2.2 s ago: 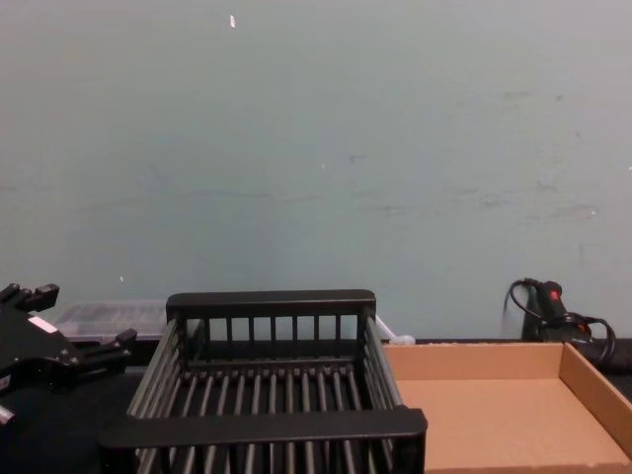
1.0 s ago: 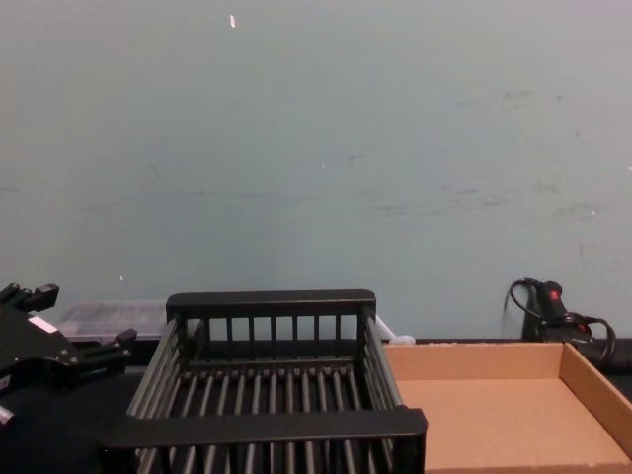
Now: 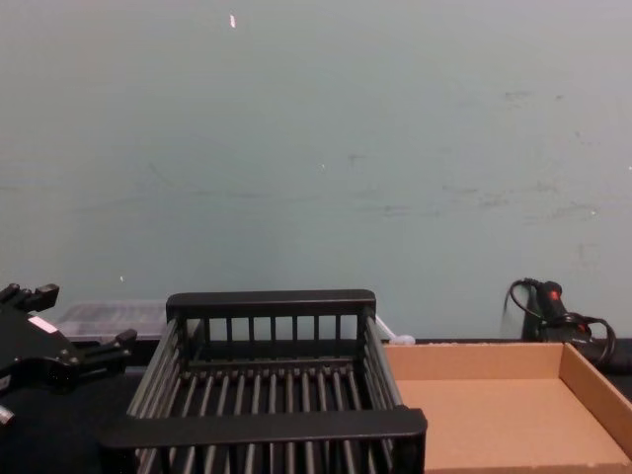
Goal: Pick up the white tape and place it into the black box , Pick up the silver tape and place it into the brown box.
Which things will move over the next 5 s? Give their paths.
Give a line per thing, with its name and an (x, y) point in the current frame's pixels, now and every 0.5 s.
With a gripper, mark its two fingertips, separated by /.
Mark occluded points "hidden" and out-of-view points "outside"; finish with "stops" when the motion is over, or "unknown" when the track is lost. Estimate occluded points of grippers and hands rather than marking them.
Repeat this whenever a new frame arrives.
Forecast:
white tape roll: hidden hidden hidden hidden hidden (620, 442) (546, 394) (474, 355) (414, 339) (365, 330) (341, 342)
right gripper: outside outside outside outside outside outside outside (493, 328)/(504, 319) (435, 311)/(446, 303) (386, 301)/(397, 293) (362, 297)/(374, 289)

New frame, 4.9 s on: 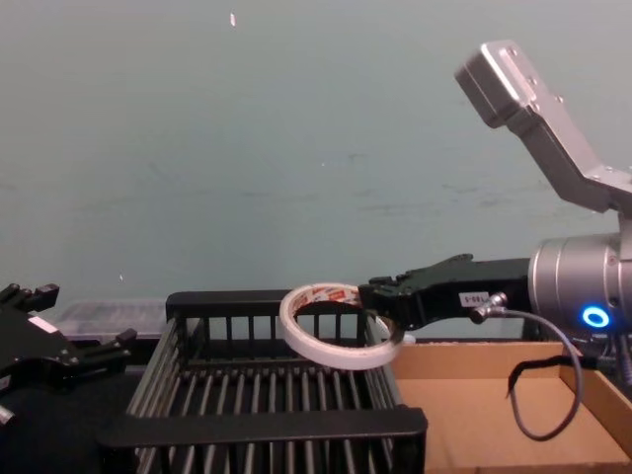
white tape roll: (342, 326) (338, 405) (338, 415) stops
right gripper: (362, 297)/(373, 289) (358, 298)/(375, 286) (344, 307)/(387, 281) (346, 305)/(404, 271) (406, 332)/(466, 301) (498, 384)/(557, 359) (571, 426)/(630, 405) outside outside outside outside

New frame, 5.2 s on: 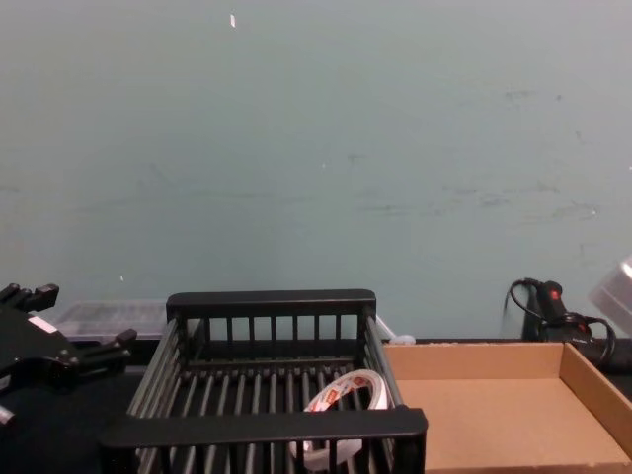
silver tape roll: hidden hidden hidden hidden hidden hidden (525, 435) (532, 416) (537, 402) (538, 400) (532, 424)
right gripper: outside outside outside outside outside outside (525, 414)/(544, 401) (533, 397)/(551, 386) (538, 384)/(557, 375) (539, 381)/(559, 372) (529, 384)/(567, 368)

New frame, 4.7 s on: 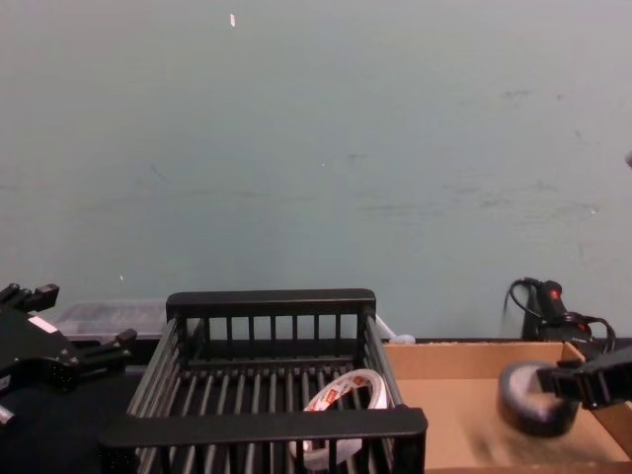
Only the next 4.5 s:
silver tape roll: (538, 399) (527, 441) stops
right gripper: (539, 380)/(560, 371) (522, 387)/(572, 366) (515, 392)/(583, 363) (564, 392)/(593, 366) (613, 391)/(603, 368) stops

